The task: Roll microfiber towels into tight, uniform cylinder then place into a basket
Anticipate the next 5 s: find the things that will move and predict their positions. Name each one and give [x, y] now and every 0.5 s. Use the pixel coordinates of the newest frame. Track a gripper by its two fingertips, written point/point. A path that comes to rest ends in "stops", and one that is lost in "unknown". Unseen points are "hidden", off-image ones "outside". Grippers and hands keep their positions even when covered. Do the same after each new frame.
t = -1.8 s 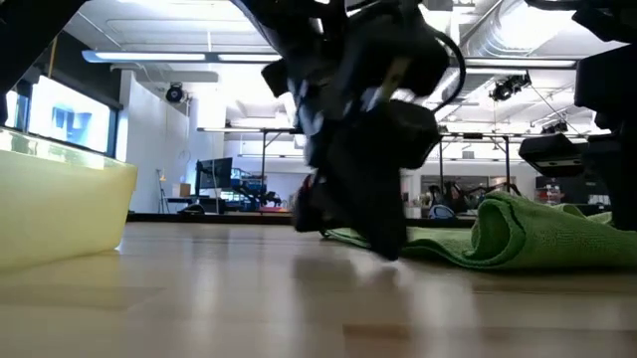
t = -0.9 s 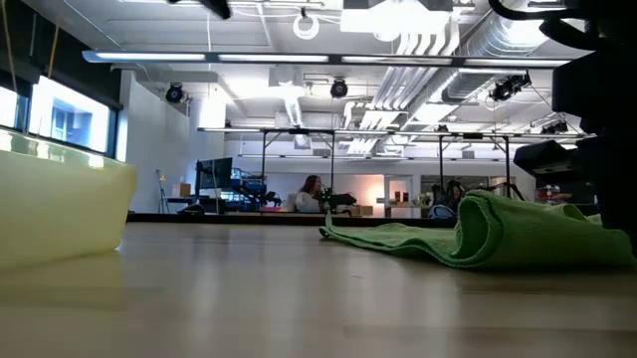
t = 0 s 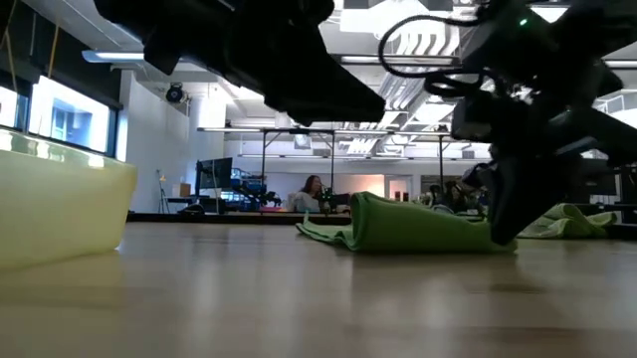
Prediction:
green microfiber towel: [412, 228] [402, 227] [397, 229] [392, 232] [388, 236] [388, 236] [391, 236] [395, 237] [410, 233] [407, 231] [402, 232]
robot's left gripper: [389, 102]/[390, 93] [378, 170]/[383, 172] [360, 210]/[364, 217] [357, 241]/[362, 243] [369, 239]/[370, 238] [364, 244]/[364, 243] [363, 245]/[364, 243] [334, 202]/[338, 190] [370, 130]/[373, 118] [373, 178]/[381, 181] [363, 211]/[373, 222]
robot's right gripper: [495, 245]/[494, 245] [481, 243]/[480, 243] [473, 239]/[472, 240] [474, 239]/[471, 240] [495, 239]/[480, 241] [494, 204]/[468, 199] [488, 262]/[456, 249] [485, 262]/[483, 261] [490, 232]/[490, 232] [467, 239]/[467, 239] [467, 239]/[467, 239]

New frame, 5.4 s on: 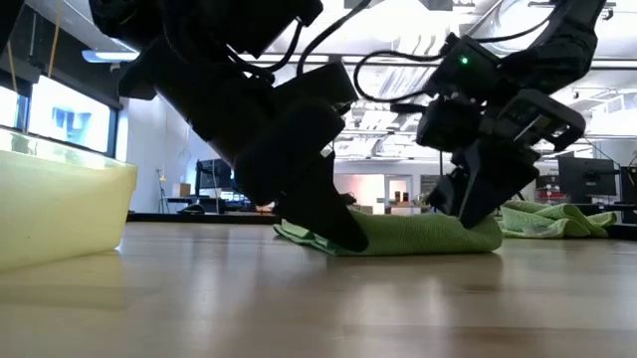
green microfiber towel: [398, 233] [396, 233] [393, 234] [386, 234] [378, 232] [410, 228] [423, 225] [415, 227] [404, 230] [399, 234] [396, 237]
robot's left gripper: [364, 241]/[365, 241] [346, 259]/[347, 259] [352, 256]/[353, 256] [357, 255]/[358, 255] [360, 237]/[364, 234] [341, 199]/[343, 194] [393, 154]/[399, 154] [375, 216]/[381, 216] [353, 235]/[356, 236] [343, 245]/[346, 245] [342, 246]/[345, 246]
robot's right gripper: [462, 225]/[450, 234] [483, 182]/[456, 180] [482, 229]/[458, 220] [480, 256]/[449, 243] [468, 254]/[454, 249] [487, 252]/[487, 252] [494, 239]/[494, 240] [492, 246]/[491, 246] [480, 222]/[465, 234] [497, 178]/[467, 178] [463, 225]/[441, 215]

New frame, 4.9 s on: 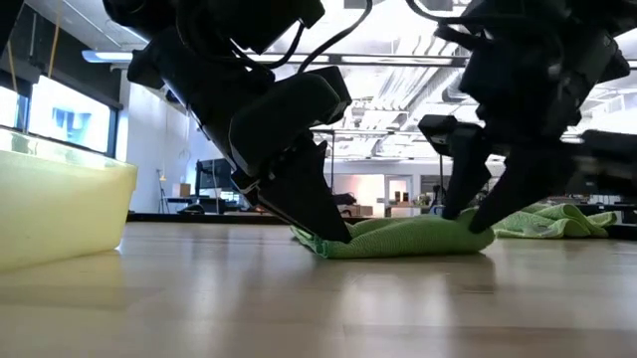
green microfiber towel: [397, 237] [394, 239] [391, 237] [392, 229] [414, 230] [406, 229] [407, 232] [403, 233] [398, 230] [390, 234] [388, 235]
robot's left gripper: [343, 246]/[346, 246] [343, 245]/[346, 245] [344, 242]/[348, 241] [325, 195]/[328, 194] [333, 151]/[336, 145] [366, 177]/[372, 187] [355, 235]/[361, 240] [366, 251]/[367, 250] [362, 250]/[364, 248] [363, 250]/[365, 248] [336, 231]/[345, 217]
robot's right gripper: [471, 227]/[447, 217] [478, 239]/[455, 229] [488, 246]/[459, 238] [475, 244]/[473, 244] [511, 233]/[511, 233] [494, 228]/[494, 228] [490, 227]/[489, 227] [499, 202]/[475, 210] [501, 210]/[468, 202] [495, 263]/[451, 245] [475, 258]/[464, 255]

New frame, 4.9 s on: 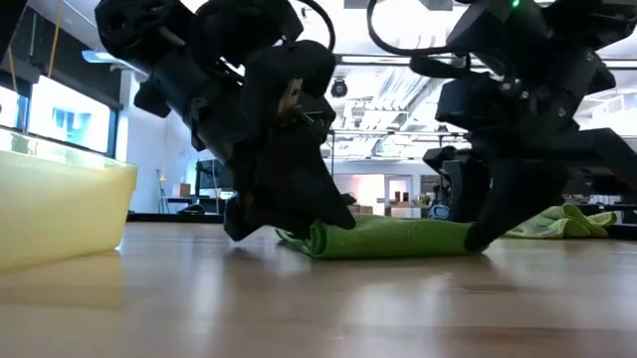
green microfiber towel: [384, 237] [404, 228] [408, 227] [399, 229] [390, 232] [383, 231] [379, 231] [371, 234] [364, 233] [375, 227] [385, 226]
robot's left gripper: [343, 236]/[352, 223] [333, 192]/[335, 186] [358, 121]/[361, 112] [369, 187]/[375, 192] [349, 238]/[354, 241] [337, 265]/[342, 264] [338, 264]/[344, 263] [341, 263]/[347, 261] [326, 236]/[331, 231] [304, 172]/[303, 167] [352, 156]/[358, 155]
robot's right gripper: [479, 259]/[462, 253] [503, 257]/[501, 257] [486, 242]/[485, 243] [470, 237]/[469, 238] [455, 227]/[451, 229] [466, 212]/[447, 215] [463, 200]/[439, 195] [454, 253]/[430, 240] [445, 259]/[436, 255] [464, 257]/[463, 257] [446, 240]/[445, 241]

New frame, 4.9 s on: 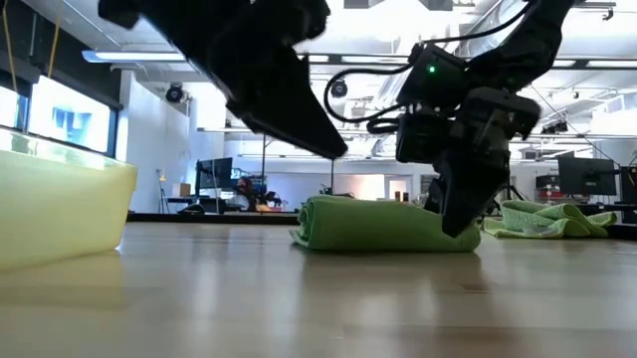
robot's left gripper: [344, 144]/[350, 142] [344, 202]/[350, 209] [327, 252]/[331, 254] [332, 254]/[334, 252] [335, 251]/[336, 249] [341, 230]/[343, 228] [302, 209]/[307, 197] [336, 179]/[334, 179] [341, 213]/[343, 221] [325, 252]/[332, 250] [325, 251]/[332, 242]
robot's right gripper: [451, 242]/[450, 243] [439, 237]/[439, 238] [440, 227]/[433, 234] [458, 184]/[433, 189] [458, 234]/[434, 223] [457, 257]/[431, 246] [456, 251]/[453, 251] [458, 232]/[458, 233] [446, 230]/[444, 232] [430, 228]/[418, 232] [438, 202]/[418, 202]

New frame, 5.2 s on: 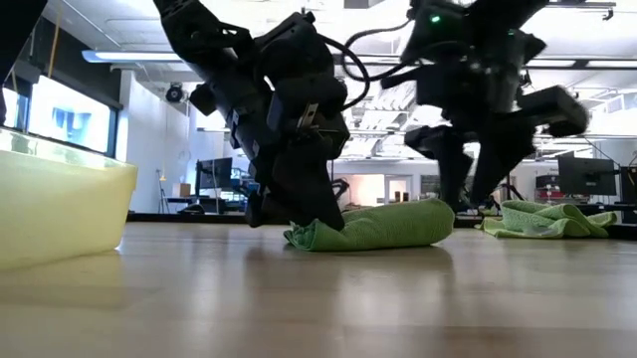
green microfiber towel: [372, 227] [371, 228] [370, 229] [371, 229] [372, 227] [373, 226] [374, 228] [370, 230] [362, 230] [362, 230] [388, 221]
robot's left gripper: [325, 251]/[330, 244] [329, 249]/[334, 243] [329, 249]/[335, 242] [339, 244]/[346, 237] [341, 243]/[347, 236] [340, 244]/[346, 236] [342, 242]/[348, 235] [343, 242]/[349, 234] [342, 242]/[348, 235] [320, 210]/[324, 203] [358, 152]/[360, 147]
robot's right gripper: [473, 203]/[449, 204] [448, 213]/[425, 204] [448, 218]/[418, 204] [442, 217]/[416, 205] [436, 238]/[416, 222] [456, 202]/[429, 193] [452, 224]/[426, 208] [445, 248]/[415, 231] [433, 264]/[412, 250] [423, 258]/[422, 258] [456, 252]/[455, 254]

